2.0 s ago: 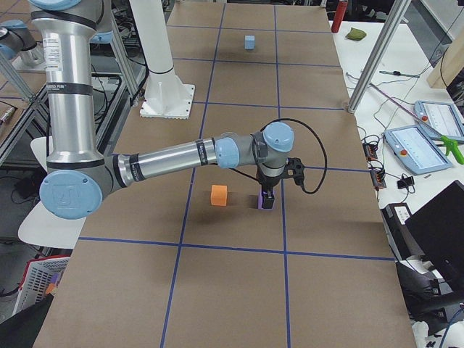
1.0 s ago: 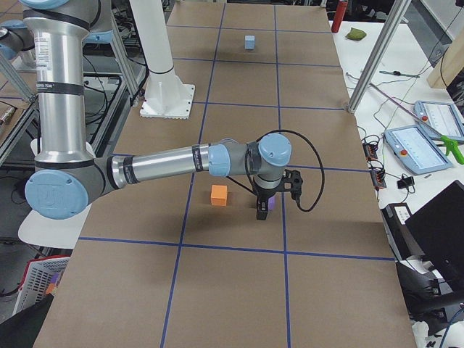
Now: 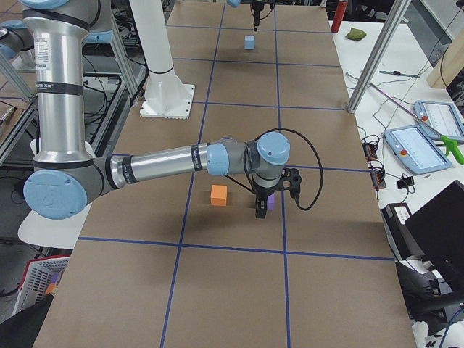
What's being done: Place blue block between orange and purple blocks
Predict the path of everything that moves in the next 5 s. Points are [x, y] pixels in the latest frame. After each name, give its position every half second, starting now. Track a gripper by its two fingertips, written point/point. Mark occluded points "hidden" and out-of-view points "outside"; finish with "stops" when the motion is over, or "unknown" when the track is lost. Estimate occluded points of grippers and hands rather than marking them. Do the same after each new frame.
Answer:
light blue block: [249, 42] [249, 42] [250, 43] [252, 44] [252, 51] [251, 69] [250, 86] [246, 101] [242, 116] stops
left gripper: [260, 217]/[261, 210] [260, 217]/[261, 210] [261, 216]/[261, 209] [261, 215]/[261, 208] [261, 214]/[261, 207] [262, 215]/[262, 208] [262, 215]/[262, 208] [261, 215]/[261, 208] [260, 215]/[260, 208] [264, 198]/[264, 192] [268, 180]/[268, 174]
right gripper: [256, 31]/[256, 28] [251, 41]/[251, 37] [251, 44]/[251, 39] [251, 46]/[252, 41] [251, 54]/[252, 49] [250, 72]/[250, 66] [248, 90]/[249, 83] [243, 105]/[245, 98] [239, 119]/[240, 113] [243, 108]/[244, 102] [248, 94]/[248, 89]

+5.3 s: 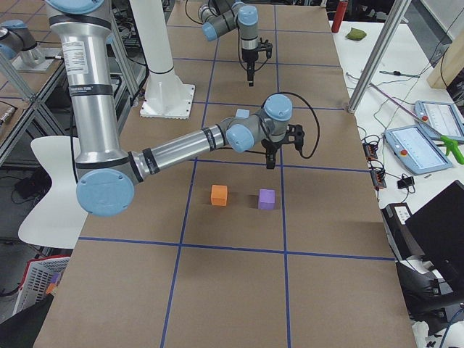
light blue block: [242, 117] [242, 117] [242, 117] [243, 117] [243, 117] [244, 117] [247, 137] [251, 166] [246, 187] [249, 197] [247, 198]
left gripper: [270, 169]/[270, 163] [251, 126]/[252, 121] [247, 119]/[248, 114] [246, 119]/[246, 114] [245, 120]/[246, 114] [244, 120]/[245, 114] [248, 142]/[248, 135] [254, 172]/[253, 164] [248, 194]/[248, 184] [249, 203]/[250, 193] [247, 204]/[248, 195]
right gripper: [251, 86]/[251, 81] [255, 59]/[255, 55] [256, 56]/[256, 51] [256, 56]/[256, 52] [256, 56]/[256, 52] [256, 56]/[256, 52] [257, 53]/[257, 49] [258, 49]/[258, 44] [263, 31]/[263, 28] [264, 28]/[264, 24] [264, 27]/[264, 23]

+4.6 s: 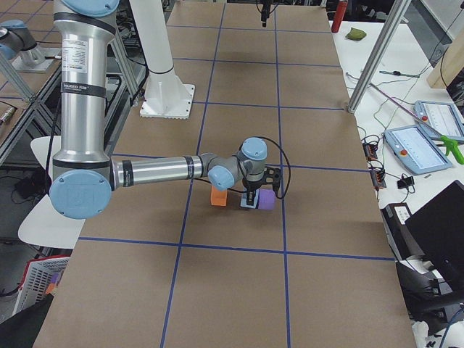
left gripper: [249, 204]/[250, 195] [247, 204]/[248, 194] [244, 204]/[245, 194] [243, 204]/[244, 193] [244, 203]/[244, 193] [244, 202]/[244, 192] [245, 202]/[246, 193] [250, 206]/[251, 197] [257, 211]/[257, 202] [264, 216]/[264, 207] [269, 220]/[269, 211]
right gripper: [264, 27]/[264, 23] [264, 27]/[264, 23] [264, 26]/[264, 23] [264, 26]/[264, 22] [263, 25]/[263, 22] [263, 25]/[263, 21] [265, 20]/[265, 16] [267, 12]/[267, 8] outside outside outside

